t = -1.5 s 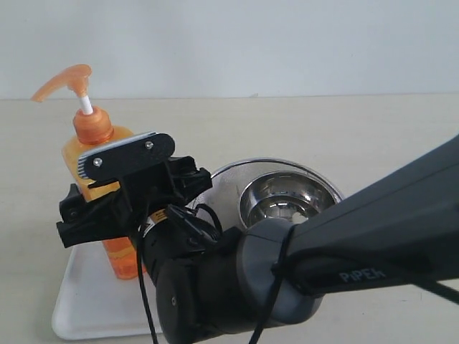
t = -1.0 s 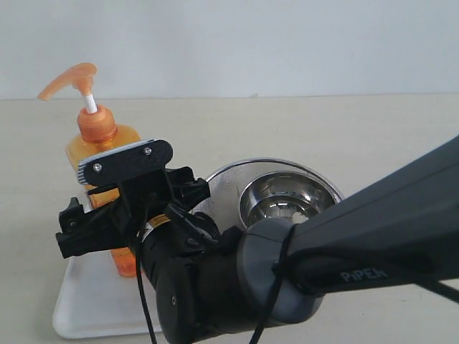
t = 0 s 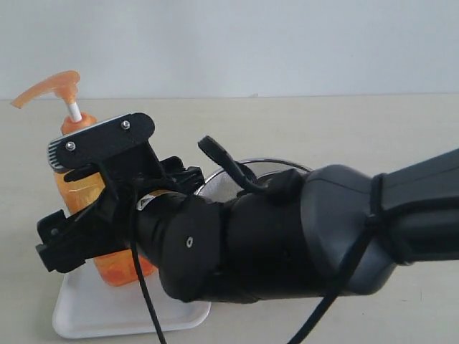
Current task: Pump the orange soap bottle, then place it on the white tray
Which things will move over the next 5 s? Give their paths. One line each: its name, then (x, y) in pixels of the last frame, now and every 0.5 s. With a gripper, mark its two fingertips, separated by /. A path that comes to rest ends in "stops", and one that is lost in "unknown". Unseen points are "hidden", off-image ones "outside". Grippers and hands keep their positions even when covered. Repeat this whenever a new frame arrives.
robot's right gripper: (58, 221)/(141, 178) (67, 247)/(147, 187) (100, 286)/(157, 237) (142, 265)/(144, 263) (142, 260)/(144, 258) (140, 255)/(142, 253) (121, 243)/(123, 241) (158, 166)/(160, 164) (383, 74)/(385, 74) outside outside

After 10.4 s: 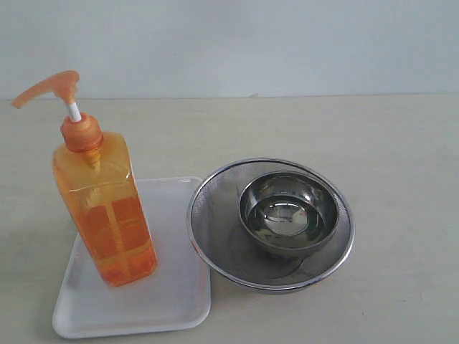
robot's left gripper: outside outside outside outside outside outside outside outside (6, 192)/(9, 191) (36, 197)/(39, 196) (37, 180)/(41, 180)
robot's right gripper: outside outside outside outside (227, 44)/(228, 43) (201, 82)/(202, 82) (201, 85)/(203, 84) (195, 109)/(196, 109) (179, 158)/(180, 158) (150, 194)/(151, 193) (158, 180)/(160, 179)

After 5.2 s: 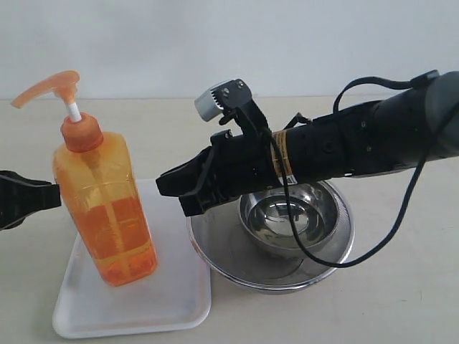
robot's left gripper: (44, 190)/(47, 189) (52, 186)/(55, 185) (52, 177)/(55, 177) (59, 184)/(62, 183) (68, 178)/(71, 178) (74, 171)/(77, 171) (67, 188)/(70, 188) (82, 190)/(85, 190) (80, 194)/(83, 194) (80, 196)/(83, 196) (41, 172)/(44, 171)
robot's right gripper: (157, 185)/(158, 184) (137, 197)/(139, 196) (141, 194)/(143, 193) (141, 194)/(143, 193) (136, 194)/(137, 193) (131, 196)/(132, 195) (144, 195)/(146, 194) (142, 183)/(144, 182) (135, 177)/(136, 176) (136, 171)/(137, 170) (156, 158)/(158, 157)

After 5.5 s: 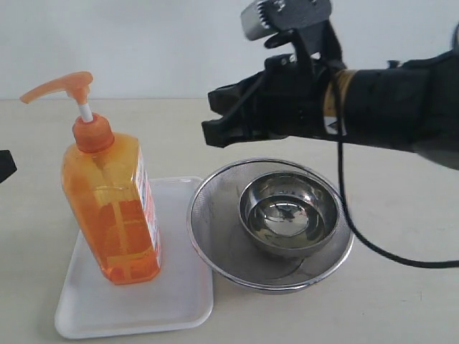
robot's left gripper: (5, 161)/(8, 161) (6, 187)/(8, 188) (25, 216)/(28, 217) (26, 216)/(28, 217) (6, 205)/(8, 206) outside outside outside outside outside outside
robot's right gripper: (211, 95)/(213, 94) (335, 91)/(337, 90) (391, 146)/(393, 146) stops

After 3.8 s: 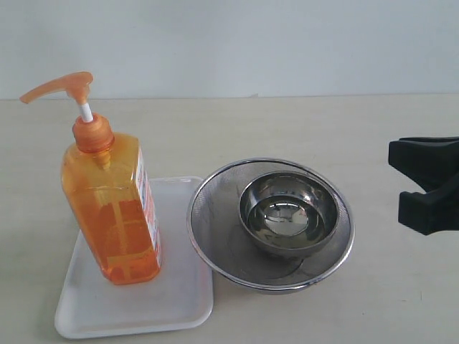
robot's right gripper: (392, 147)/(394, 146) (392, 147)/(394, 146) (392, 147)/(394, 147) (392, 147)/(394, 147) (392, 147)/(394, 147) (392, 147)/(394, 147) (392, 147)/(394, 147) (427, 163)/(430, 163) outside outside outside

